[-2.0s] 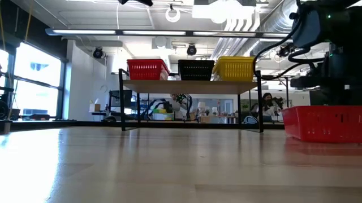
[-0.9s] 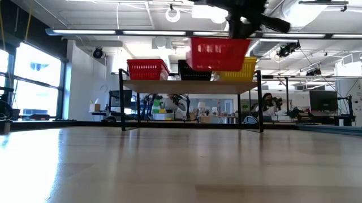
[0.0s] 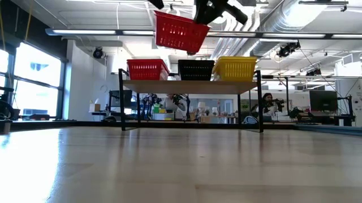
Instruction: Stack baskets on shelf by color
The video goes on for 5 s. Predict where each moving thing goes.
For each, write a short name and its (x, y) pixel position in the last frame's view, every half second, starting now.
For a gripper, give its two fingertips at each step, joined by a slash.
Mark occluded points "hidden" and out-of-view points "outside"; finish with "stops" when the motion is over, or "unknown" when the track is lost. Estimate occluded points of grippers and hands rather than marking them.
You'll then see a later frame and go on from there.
red plastic basket: (181, 32) (176, 30) (170, 27) (169, 28) (167, 28) (163, 21) (157, 17) (147, 24) (148, 44) (149, 52) (150, 59)
robot's left gripper: (163, 9)/(161, 7) (167, 23)/(166, 24) (163, 26)/(158, 27) (156, 27)/(150, 29) (153, 28)/(153, 28) (148, 26)/(148, 26) (142, 10)/(141, 10) (131, 22)/(131, 22) (134, 43)/(134, 43) (137, 56)/(137, 56) (136, 56)/(136, 56)
robot's right gripper: (192, 32)/(192, 32) (189, 29)/(189, 29) (185, 25)/(185, 25) (182, 23)/(182, 23) (181, 23)/(181, 23) (180, 14)/(188, 22) outside/(200, 5) outside/(204, 6) (198, 10)/(205, 16) (198, 17)/(206, 22) (198, 18)/(205, 23)

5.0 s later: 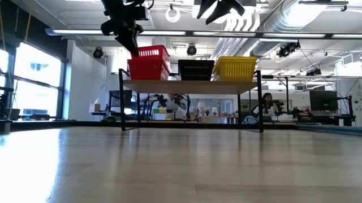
red plastic basket: (150, 59) (149, 59) (149, 60) (148, 64) (148, 68) stops
robot's left gripper: (136, 56)/(136, 56) (137, 56)/(137, 56) (137, 55)/(136, 56) (139, 54)/(137, 55) (135, 47)/(133, 49) (125, 53)/(124, 55) (127, 61)/(126, 63) (129, 59)/(129, 61) (128, 27)/(128, 24) (99, 29)/(98, 24) (84, 29)/(81, 22)
robot's right gripper: (198, 18)/(205, 23) (198, 18)/(205, 23) (198, 18)/(205, 23) (198, 18)/(205, 23) (198, 18)/(205, 23) (197, 17)/(204, 23) (197, 18)/(204, 23) (197, 18)/(204, 23) (204, 23)/(211, 27) (211, 27)/(218, 33) (234, 6)/(239, 14)

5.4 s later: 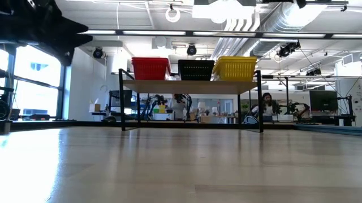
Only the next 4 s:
robot's left gripper: (92, 38)/(88, 30) (96, 53)/(93, 47) stops
robot's right gripper: outside (279, 11)/(282, 17) (284, 27)/(282, 35) (284, 49)/(280, 56) stops

